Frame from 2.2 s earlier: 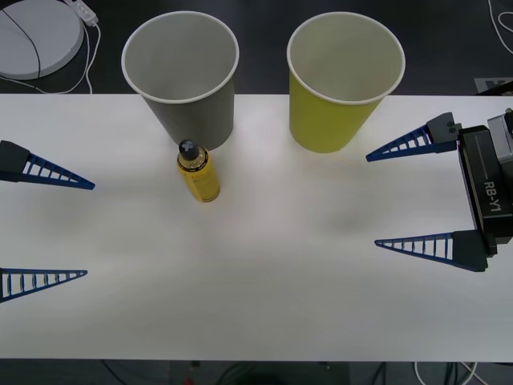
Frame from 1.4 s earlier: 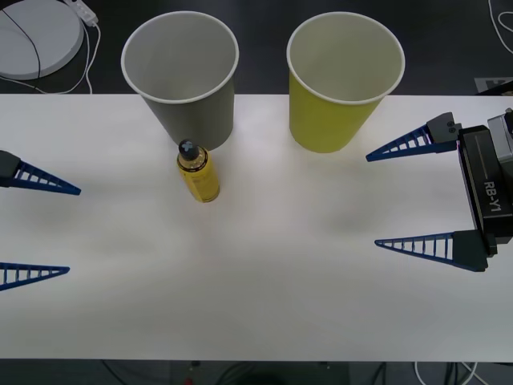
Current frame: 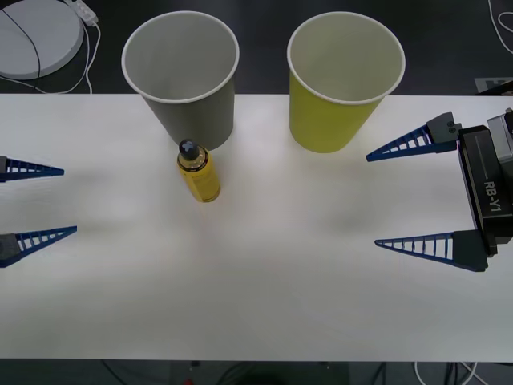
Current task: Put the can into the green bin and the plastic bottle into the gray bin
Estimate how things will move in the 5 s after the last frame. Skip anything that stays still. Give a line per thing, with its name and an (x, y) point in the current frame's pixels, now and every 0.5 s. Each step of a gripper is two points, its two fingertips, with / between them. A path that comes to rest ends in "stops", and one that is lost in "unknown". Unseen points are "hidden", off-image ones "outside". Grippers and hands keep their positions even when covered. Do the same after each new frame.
robot's left gripper: (75, 229)/(64, 176) (88, 224)/(72, 174) (115, 225)/(98, 177) (143, 218)/(123, 174) (166, 210)/(142, 167) (187, 202)/(162, 161) (210, 196)/(184, 155) (222, 184)/(194, 146) (228, 181)/(198, 144) (225, 178)/(201, 147) (218, 169)/(210, 158)

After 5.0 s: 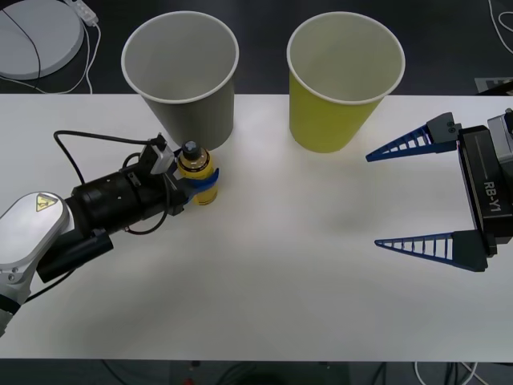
yellow plastic bottle with black cap: (198, 174) (199, 171) (197, 167) (192, 167) (179, 170) (164, 174) (147, 176) (122, 174) (96, 169) (70, 156) (54, 136)
robot's left gripper: (218, 169)/(210, 158) (219, 165)/(211, 155) (218, 161)/(209, 150) (214, 161)/(206, 150) (205, 163)/(196, 152) (189, 163)/(179, 153) (169, 169)/(158, 159) (147, 170)/(137, 160) (119, 163)/(109, 153) (95, 152)/(85, 141) (85, 132)/(75, 120)

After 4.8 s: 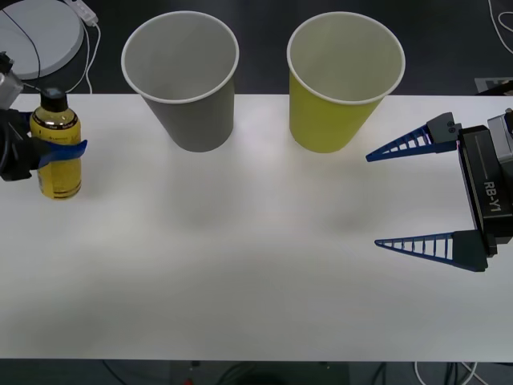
yellow plastic bottle with black cap: (57, 145) (49, 121) (50, 94) (62, 77) (67, 60) (86, 41) (106, 17) (128, 6) (148, 4) (162, 9) (175, 14)
robot's left gripper: (86, 141)/(76, 129) (81, 120)/(71, 108) (81, 96)/(72, 83) (95, 81)/(87, 68) (99, 67)/(92, 53) (119, 47)/(113, 34) (137, 25)/(132, 10) (158, 17)/(153, 2) (180, 12)/outside (197, 15)/(190, 2) (204, 14)/(195, 2)

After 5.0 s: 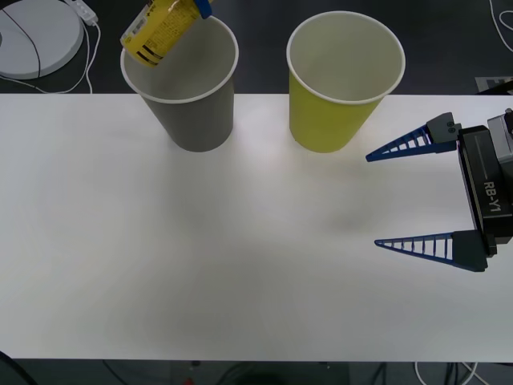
yellow plastic bottle with black cap: (175, 14) (172, 52) (169, 91) (170, 81) (178, 80) (178, 82) (173, 83) stops
robot's left gripper: (204, 14)/(195, 2) (217, 30)/outside (216, 31)/outside (186, 41)/outside (157, 51)/(133, 9) (133, 68)/(112, 23) (126, 91)/(106, 46) (123, 115)/(103, 68) (120, 146)/(102, 95) (114, 180)/(105, 124) (113, 218)/(109, 154)

